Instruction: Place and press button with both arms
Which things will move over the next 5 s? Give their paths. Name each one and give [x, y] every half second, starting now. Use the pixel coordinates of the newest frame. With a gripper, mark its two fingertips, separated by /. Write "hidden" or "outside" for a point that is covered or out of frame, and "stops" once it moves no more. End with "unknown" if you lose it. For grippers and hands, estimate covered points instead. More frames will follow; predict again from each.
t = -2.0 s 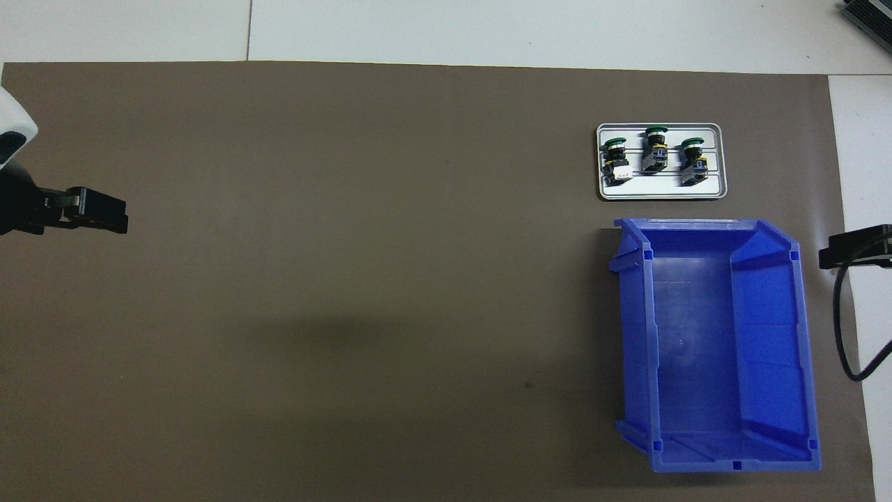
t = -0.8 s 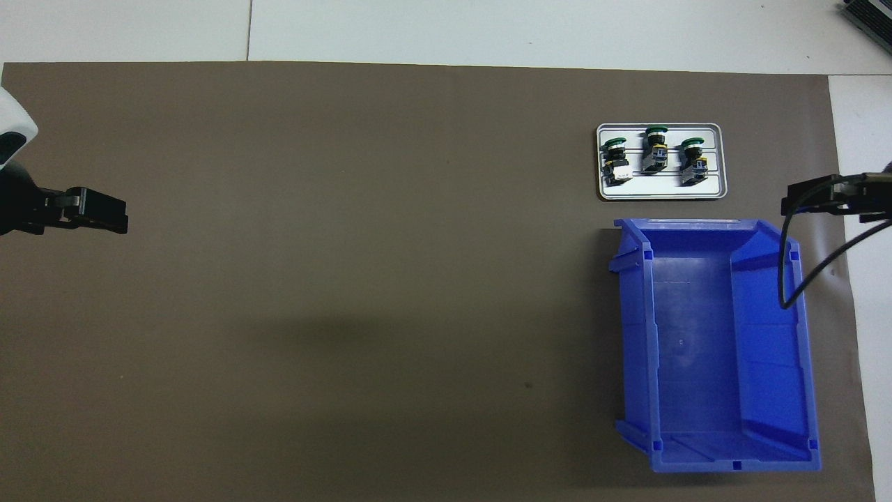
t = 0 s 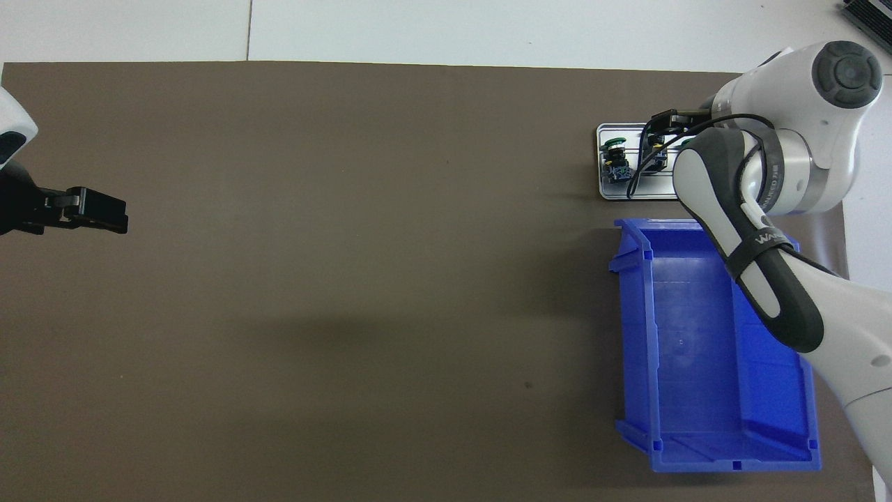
green push button: [655, 149] [655, 149] [655, 149] [655, 149] hidden hidden hidden [401, 279] [414, 261] stops
robot's left gripper: [117, 223]/[37, 224] [117, 223]/[37, 224] [117, 223]/[37, 224] [117, 223]/[37, 224] [117, 223]/[37, 224] [117, 223]/[37, 224] [117, 223]/[37, 224] [117, 223]/[37, 224] [117, 223]/[38, 224] [123, 223]/[43, 223] [137, 214]/[58, 211]
robot's right gripper: [704, 135]/[654, 132] [680, 148]/[635, 146] [674, 153]/[634, 152] [661, 155]/[639, 154] [676, 141]/[659, 137] [660, 155]/[648, 139] [501, 213]/[497, 193] [397, 284]/[395, 265] [405, 275]/[402, 258] [410, 265]/[408, 248] [408, 269]/[405, 250]

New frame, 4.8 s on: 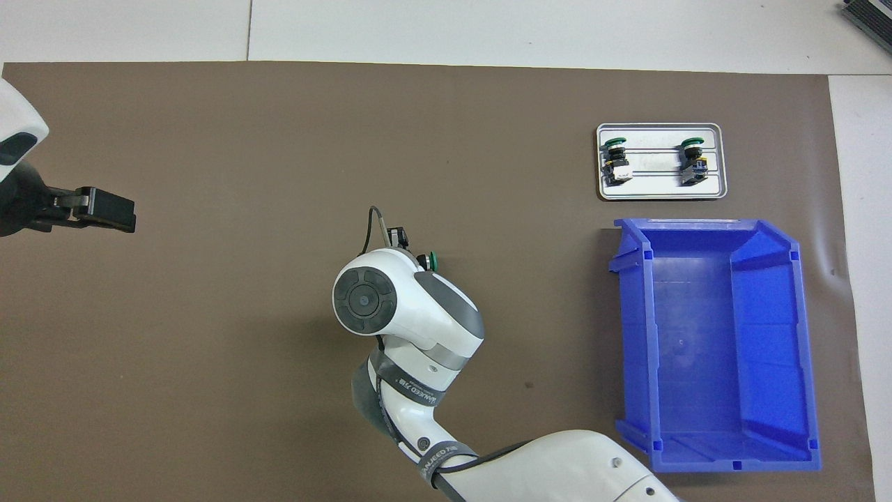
robot's left gripper: [133, 217]/[53, 215] [160, 202]/[83, 197] [250, 202]/[185, 178] [360, 235]/[318, 188] [400, 261]/[381, 209] [435, 272]/[422, 224] [449, 280]/[437, 235] [448, 273]/[440, 241] [443, 270]/[437, 239] [441, 275]/[434, 244] [437, 277]/[431, 246]
robot's right gripper: [405, 272]/[403, 255] [427, 253]/[420, 207] [508, 225]/[489, 171] [661, 224]/[611, 186] [814, 225]/[749, 207] outside/[820, 213] [882, 245]/[802, 231] [880, 245]/[800, 231] [880, 246]/[800, 232] [877, 244]/[800, 229] [873, 243]/[795, 229]

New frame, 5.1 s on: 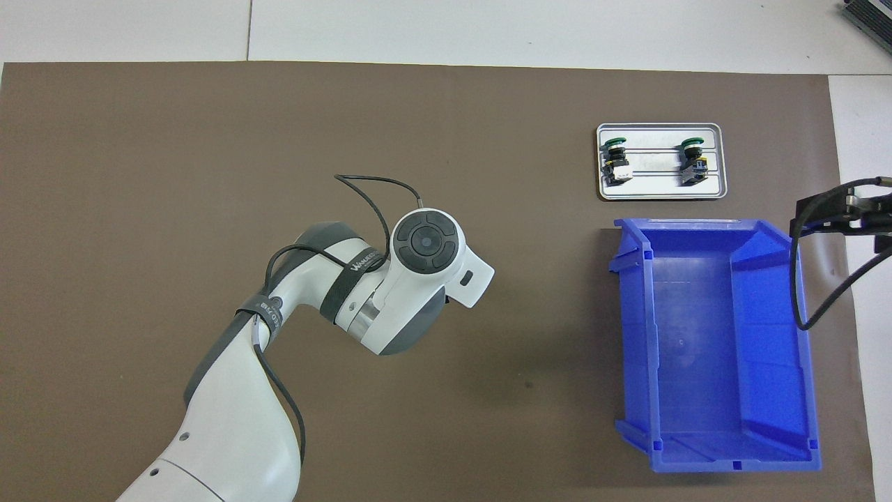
green push button: hidden hidden hidden hidden hidden [361, 211] [353, 214] [348, 226] [353, 240] [359, 249] [367, 255]
robot's left gripper: [437, 277]/[431, 247] [436, 279]/[431, 251] [437, 275]/[433, 255] [433, 267]/[429, 247] [412, 241]/[406, 222] [376, 220]/[372, 201] [357, 219]/[356, 200] [357, 235]/[355, 215] [362, 249]/[360, 228] [371, 257]/[368, 237] [380, 258]/[377, 239]
robot's right gripper: [875, 243]/[797, 229] [875, 244]/[798, 229] [870, 244]/[793, 230] [870, 244]/[793, 230] [865, 243]/[787, 230] [869, 244]/[792, 230] [870, 245]/[793, 231] [870, 250]/[793, 236] [868, 257]/[792, 243] [870, 265]/[795, 252] [873, 267]/[797, 254]

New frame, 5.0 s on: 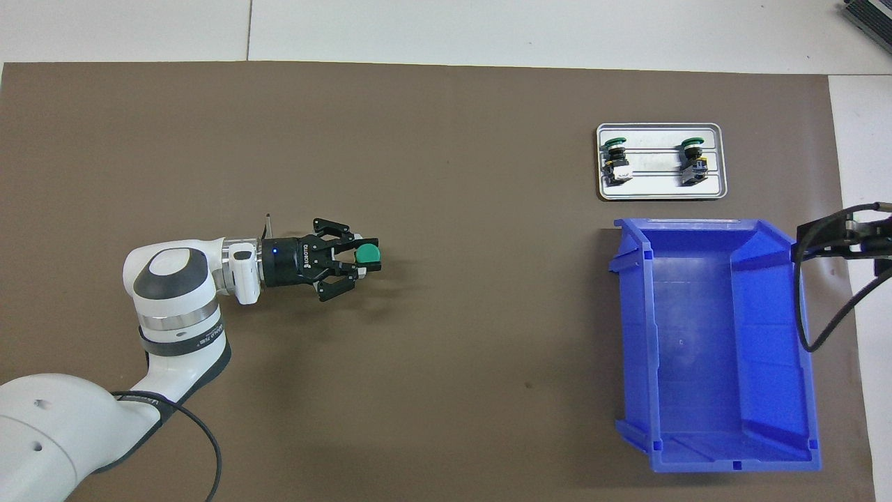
green push button: [367, 255] [378, 253] [385, 259] stops
robot's left gripper: [380, 258]/[377, 239] [392, 258]/[389, 238] [394, 264]/[391, 245] [394, 265]/[391, 245] [390, 273]/[386, 238] [378, 265]/[372, 220] [354, 219]/[353, 178] [340, 208]/[337, 175] [328, 211]/[312, 182] [336, 233]/[309, 218] [352, 251]/[325, 242]

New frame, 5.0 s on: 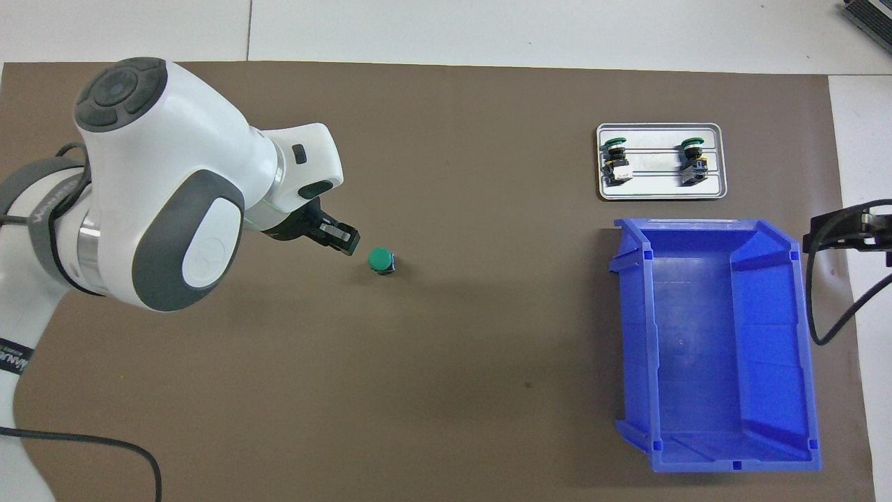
robot's left gripper: [352, 251]/[325, 242] [360, 262]/[358, 262] [375, 270]/[374, 270] [376, 261]/[376, 261] [380, 255]/[380, 255] [382, 252]/[382, 252] [382, 252]/[382, 252] [380, 247]/[379, 247] [354, 212]/[352, 213] [278, 188]/[251, 191] [167, 190]/[113, 192]
robot's right gripper: [886, 256]/[810, 243] [883, 254]/[807, 242] [884, 256]/[808, 244] [883, 258]/[807, 245] [891, 263]/[815, 249] [890, 263]/[815, 249] outside/[818, 251] [887, 263]/[812, 251] [866, 258]/[790, 248] [695, 242]/[624, 234] [501, 245]/[440, 236]

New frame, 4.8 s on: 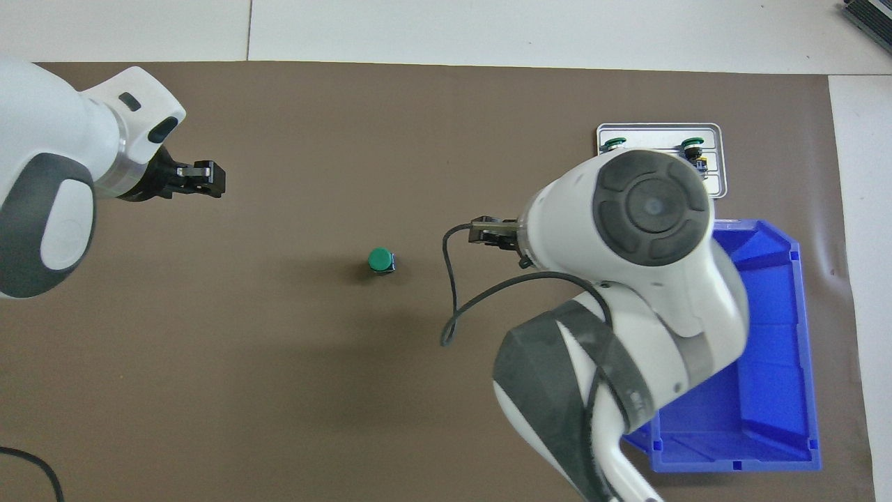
green push button: [381, 261] hidden hidden hidden hidden hidden hidden [716, 194] [711, 227] [703, 274] [696, 287]
robot's left gripper: [201, 188]/[152, 189] [134, 211]/[71, 213] [132, 214]/[51, 217] [122, 212]/[45, 217] [99, 205]/[16, 210] stops
robot's right gripper: [543, 244]/[479, 235] [443, 264]/[386, 257] [417, 258]/[364, 253] [406, 252]/[355, 248] [400, 251]/[366, 249] [394, 247]/[374, 246] [484, 198]/[461, 193] [681, 168]/[656, 164] [725, 238]/[703, 237] [702, 273]/[682, 271] [706, 274]/[673, 271]

